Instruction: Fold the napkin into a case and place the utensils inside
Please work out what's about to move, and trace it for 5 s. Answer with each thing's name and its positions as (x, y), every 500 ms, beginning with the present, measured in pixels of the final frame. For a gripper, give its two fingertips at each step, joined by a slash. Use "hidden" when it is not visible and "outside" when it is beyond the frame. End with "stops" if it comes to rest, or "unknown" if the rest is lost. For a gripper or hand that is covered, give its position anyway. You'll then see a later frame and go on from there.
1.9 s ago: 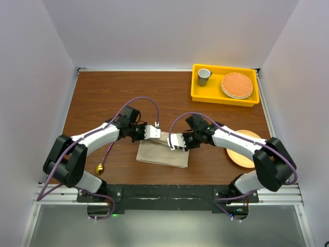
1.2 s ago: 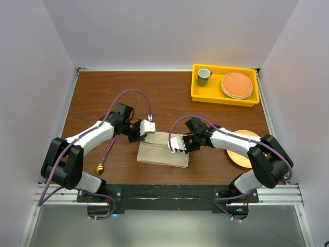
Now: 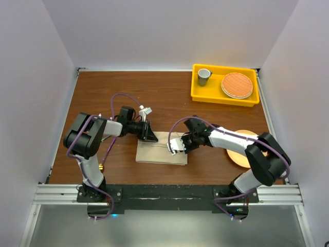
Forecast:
robot's left gripper: (157, 140)/(158, 140) (157, 140)/(158, 140) (157, 140)/(158, 140) (157, 140)/(158, 140) (157, 140)/(158, 140) (157, 140)/(158, 140) (157, 140)/(158, 140) (157, 140)/(158, 140) (155, 129)/(156, 129) (158, 134)/(159, 134) (157, 135)/(158, 135)
robot's right gripper: (185, 146)/(185, 145) (183, 138)/(183, 132) (183, 139)/(184, 137) (185, 140)/(185, 140) (184, 139)/(185, 138) (182, 135)/(185, 131) (184, 141)/(187, 137) (185, 141)/(186, 139) (180, 132)/(182, 131) (181, 131)/(182, 130) (178, 138)/(179, 137)

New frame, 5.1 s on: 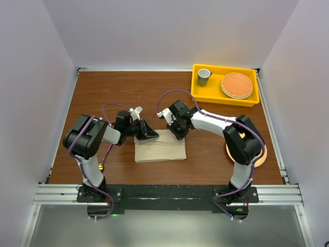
robot's left gripper: (157, 135)/(158, 135) (165, 131)/(166, 130) (172, 131)/(173, 131) (176, 132)/(177, 132) (176, 132)/(176, 132) (176, 132)/(177, 132) (176, 132)/(177, 131) (175, 134)/(176, 134) (175, 132)/(177, 131) (159, 131)/(161, 129) (150, 125)/(153, 124)
robot's right gripper: (178, 139)/(179, 138) (178, 138)/(179, 137) (179, 138)/(180, 137) (180, 141)/(183, 136) (176, 131)/(180, 127) (184, 139)/(187, 138) (184, 140)/(187, 139) (181, 131)/(183, 129) (183, 141)/(184, 140) stops

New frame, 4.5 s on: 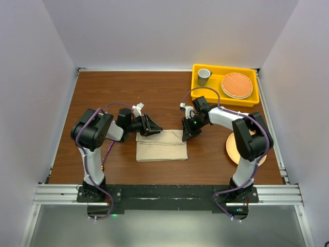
robot's left gripper: (160, 132)/(162, 129) (152, 124)/(155, 122) (151, 134)/(151, 134) (178, 128)/(178, 128) (182, 132)/(182, 132) (182, 132)/(182, 132) (165, 118)/(169, 117) (158, 147)/(159, 155) (161, 157)/(160, 162) (160, 157)/(160, 158) (160, 157)/(160, 157)

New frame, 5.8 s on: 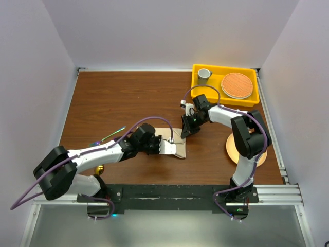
beige cloth napkin: (161, 141) (162, 137) (161, 136) (161, 135) (162, 133) (163, 142) (164, 149) stops
robot's left gripper: (163, 146)/(163, 146) (161, 132)/(161, 132) (160, 132)/(160, 132) (164, 125)/(164, 125) (164, 127)/(164, 127) (165, 134)/(165, 134) (166, 144)/(166, 144) (165, 144)/(165, 144) (165, 144)/(165, 144) (165, 144)/(165, 144) (159, 135)/(163, 140)
robot's right gripper: (182, 138)/(183, 137) (182, 138)/(183, 137) (181, 138)/(182, 137) (181, 138)/(182, 137) (182, 136)/(184, 135) (188, 128)/(194, 126) (186, 136)/(192, 134) (181, 144)/(188, 143) (179, 147)/(182, 146) stops

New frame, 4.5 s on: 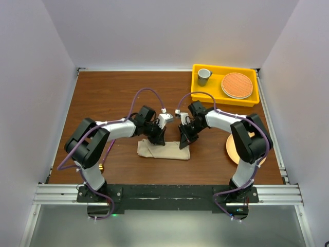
beige cloth napkin: (163, 150) (163, 150) (163, 149) (162, 148) (161, 148) (160, 148) (160, 145) (160, 145) (160, 144) (160, 142) (161, 141)
robot's left gripper: (164, 144)/(164, 144) (159, 135)/(163, 140) (162, 140)/(165, 145) (167, 143)/(168, 144) (166, 144)/(166, 144) (163, 144)/(163, 144) (163, 142)/(163, 142) (164, 142)/(164, 142) (164, 141)/(164, 141) (167, 136)/(167, 136) (167, 138)/(167, 138)
robot's right gripper: (180, 148)/(180, 148) (180, 147)/(180, 147) (178, 142)/(178, 142) (177, 143)/(177, 143) (175, 146)/(179, 145) (173, 146)/(179, 145) (175, 146)/(178, 145) (177, 141)/(181, 140) (177, 143)/(181, 142) (177, 143)/(181, 142) (179, 138)/(184, 135)

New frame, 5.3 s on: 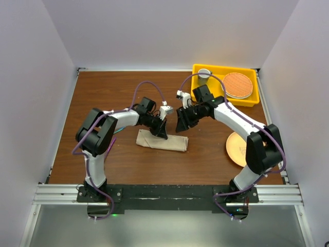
robot's left gripper: (167, 138)/(167, 138) (167, 138)/(167, 138) (160, 130)/(162, 132) (156, 145)/(158, 144) (155, 137)/(156, 136) (162, 132)/(162, 132) (170, 136)/(170, 136) (165, 140)/(165, 140) (165, 141)/(165, 141) (163, 141)/(163, 141) (161, 144)/(161, 144)
robot's right gripper: (176, 132)/(180, 129) (175, 147)/(178, 146) (176, 146)/(179, 146) (176, 146)/(179, 146) (175, 146)/(178, 145) (176, 146)/(178, 145) (176, 146)/(178, 145) (170, 142)/(176, 141) (165, 148)/(171, 150) (172, 148)/(175, 150) (181, 138)/(186, 137)

